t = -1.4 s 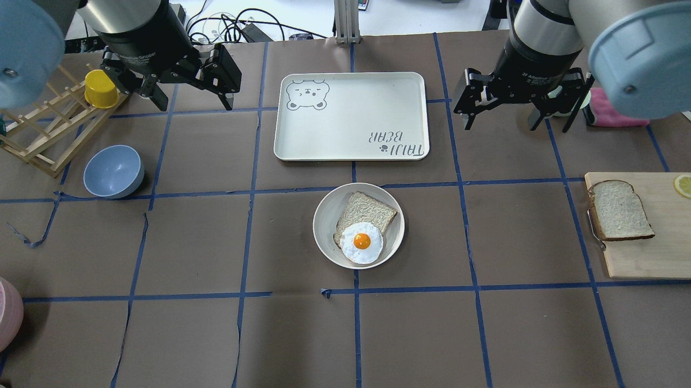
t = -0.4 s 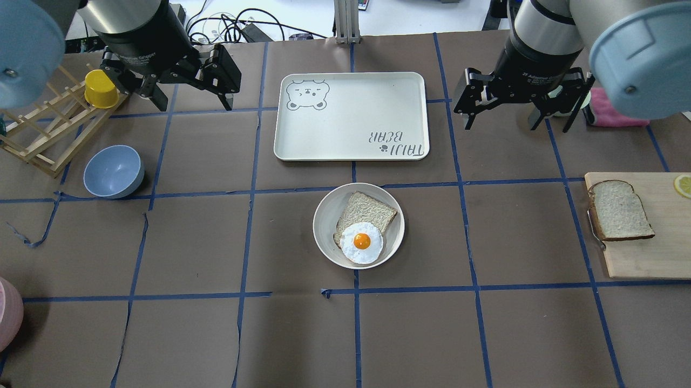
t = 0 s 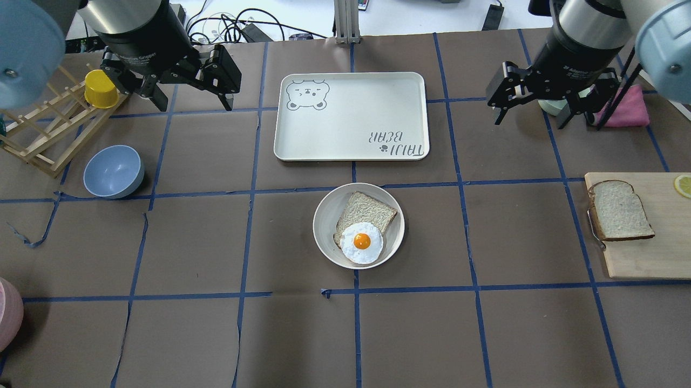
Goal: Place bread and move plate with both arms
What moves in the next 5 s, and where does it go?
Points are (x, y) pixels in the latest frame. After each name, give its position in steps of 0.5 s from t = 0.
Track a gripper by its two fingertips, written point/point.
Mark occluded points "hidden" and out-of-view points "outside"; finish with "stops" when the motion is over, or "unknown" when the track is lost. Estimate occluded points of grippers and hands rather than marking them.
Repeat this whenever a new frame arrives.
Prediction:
robot's right gripper: (501, 120)/(559, 124) (572, 132)/(627, 141) (626, 161)/(673, 170) (632, 188)/(672, 192) (626, 197)/(661, 202) (619, 205)/(651, 209) (623, 210)/(644, 212) (632, 212)/(640, 212) (637, 211)/(638, 211) (642, 207)/(642, 207) (649, 194)/(650, 194)

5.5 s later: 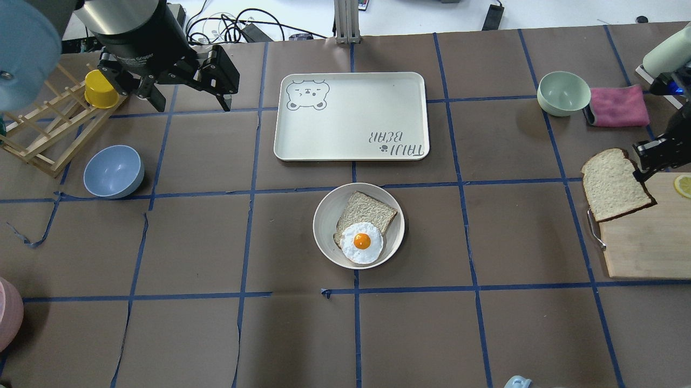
bread slice with dark crust: (615, 185) (558, 160) (443, 165) (375, 189) (358, 212) (355, 220) (357, 222) stops
robot's right gripper: (639, 174)/(639, 174) (585, 148)/(586, 148) (463, 155)/(464, 155) (388, 181)/(388, 181) (368, 209)/(368, 209) (367, 218)/(368, 218) (369, 219)/(371, 220) (377, 196)/(400, 198) (400, 146)/(448, 146) (451, 115)/(510, 115) (470, 107)/(531, 106)

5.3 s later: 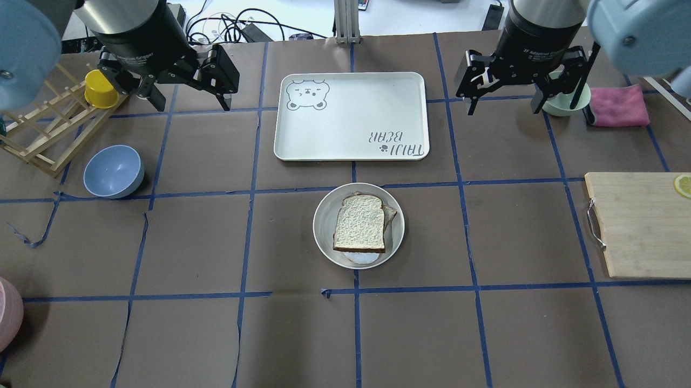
robot's left gripper: (166, 107)/(226, 106) (166, 107)/(226, 106) (167, 109)/(227, 108) (168, 110)/(228, 109) (168, 111)/(227, 110) (167, 112)/(227, 111) (167, 123)/(227, 122) (173, 123)/(232, 120) (181, 123)/(239, 115) (241, 153)/(293, 138) (293, 197)/(336, 181)

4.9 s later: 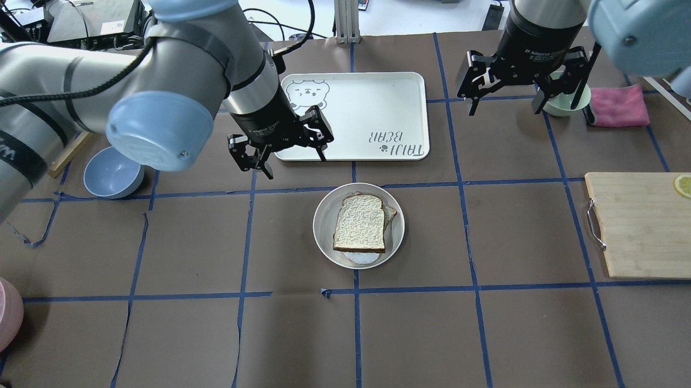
bread slice with dark crust: (360, 224) (360, 224) (360, 224) (360, 224) (357, 222) (352, 217) (356, 210) (358, 181) (354, 148) (352, 121) (349, 114)
round white plate: (358, 225) (358, 225) (358, 225) (358, 225) (357, 224) (355, 219) (359, 211) (360, 181) (358, 147) (358, 121) (356, 112)
fried egg: (362, 242) (362, 242) (362, 242) (362, 242) (360, 241) (359, 236) (364, 228) (367, 197) (367, 162) (366, 133) (364, 124)
pale bread slice: (364, 220) (364, 220) (364, 220) (364, 220) (362, 218) (359, 212) (362, 205) (362, 175) (360, 143) (359, 116) (357, 109)
robot's left gripper: (285, 187)/(330, 170) (314, 219)/(353, 205) (318, 222)/(355, 213) (294, 220)/(329, 214) (301, 227)/(322, 224) (311, 226)/(315, 226) (318, 214)/(319, 214) (317, 187)/(319, 186) (316, 148)/(317, 147) (320, 127)/(322, 126) (321, 130)/(323, 129)

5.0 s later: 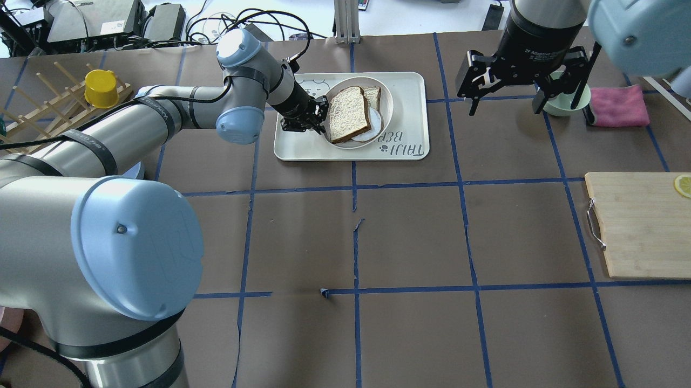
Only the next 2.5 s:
robot's left gripper: (321, 130)/(324, 129) (303, 124)/(326, 112) (265, 121)/(306, 105) (199, 134)/(253, 131) (169, 142)/(226, 146) (167, 138)/(224, 142)

